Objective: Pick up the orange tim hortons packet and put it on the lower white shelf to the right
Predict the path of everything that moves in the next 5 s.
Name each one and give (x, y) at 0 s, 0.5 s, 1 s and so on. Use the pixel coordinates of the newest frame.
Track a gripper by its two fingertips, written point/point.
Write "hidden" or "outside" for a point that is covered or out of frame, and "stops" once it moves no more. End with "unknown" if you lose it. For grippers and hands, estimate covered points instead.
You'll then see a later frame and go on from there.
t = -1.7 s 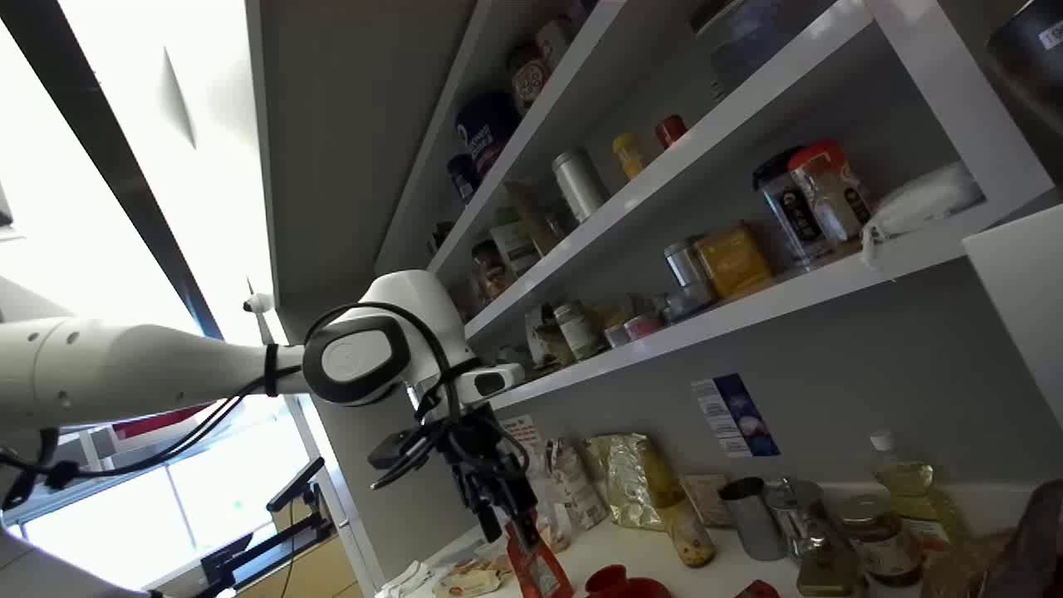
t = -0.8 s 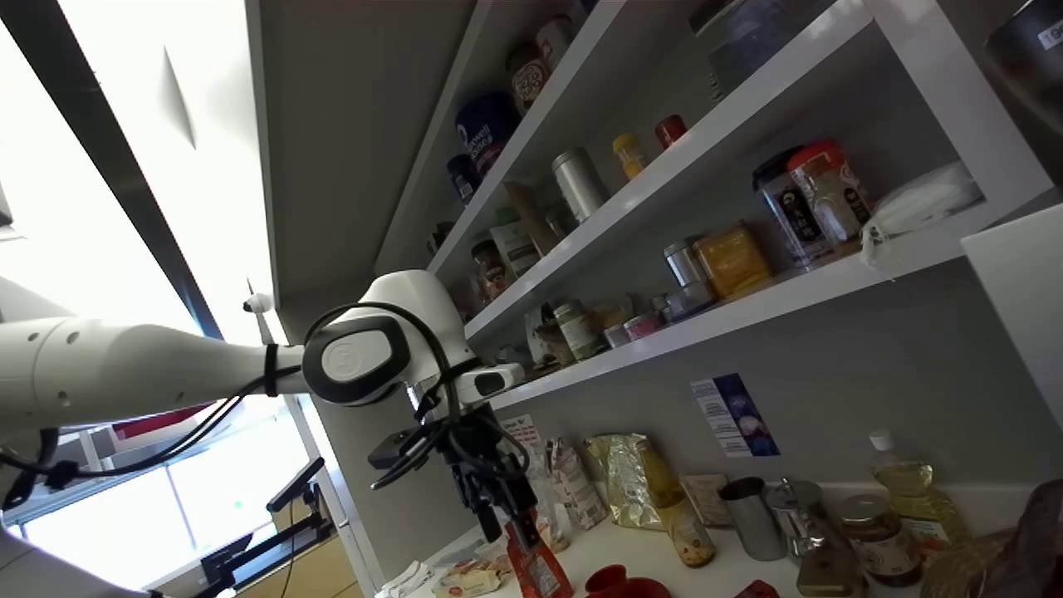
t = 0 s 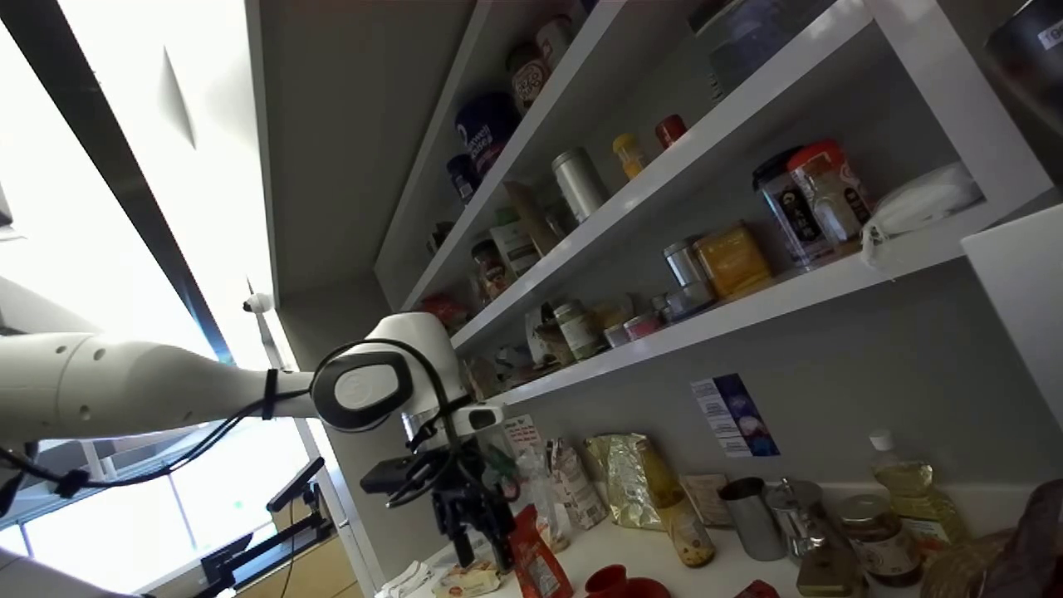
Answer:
orange Tim Hortons packet: (538, 563) (538, 563) (538, 563) (538, 563) (538, 563) (538, 563) (538, 563) (538, 563) (539, 564) (532, 566) (526, 546)
gripper: (512, 571)/(474, 566) (479, 567)/(445, 572) (435, 584)/(408, 587) outside/(429, 596) (484, 581)/(457, 574) (523, 575)/(492, 575) (529, 571)/(498, 571) (527, 564)/(497, 566) (530, 559)/(517, 560) (520, 562)/(519, 562) (505, 548)/(504, 548)

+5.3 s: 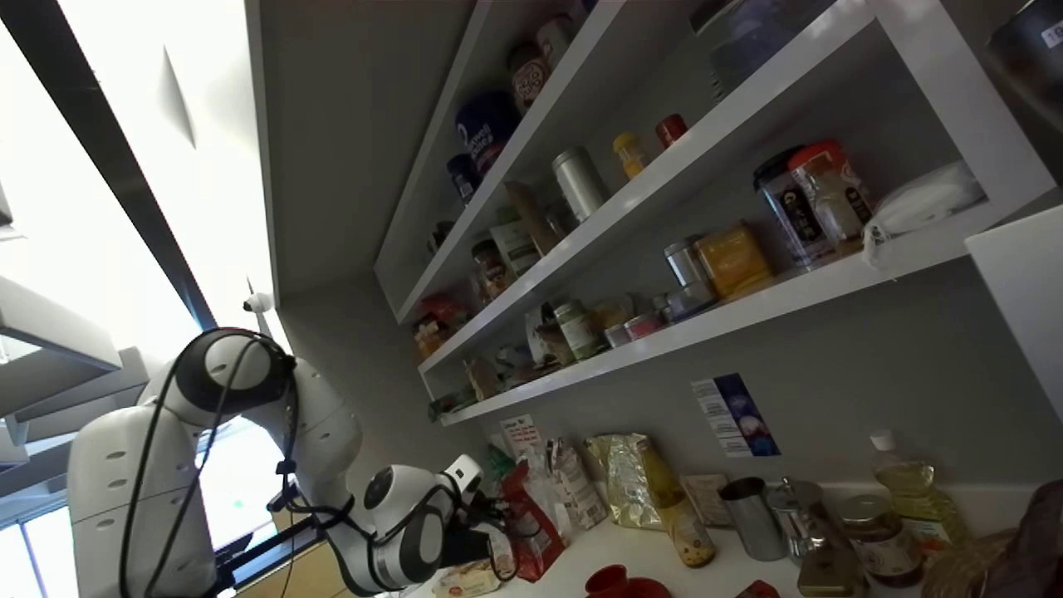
orange Tim Hortons packet: (528, 523) (594, 475) (660, 426) (714, 359) (715, 292) (712, 241) (711, 230) (724, 233) stops
gripper: (513, 517)/(513, 517) (569, 477)/(568, 477) (641, 424)/(640, 424) (705, 344)/(704, 344) (702, 279)/(702, 279) (691, 233)/(690, 233) (688, 217)/(688, 218) (706, 228)/(705, 228) (721, 234)/(711, 238) (743, 221)/(709, 239) (720, 201)/(679, 231)

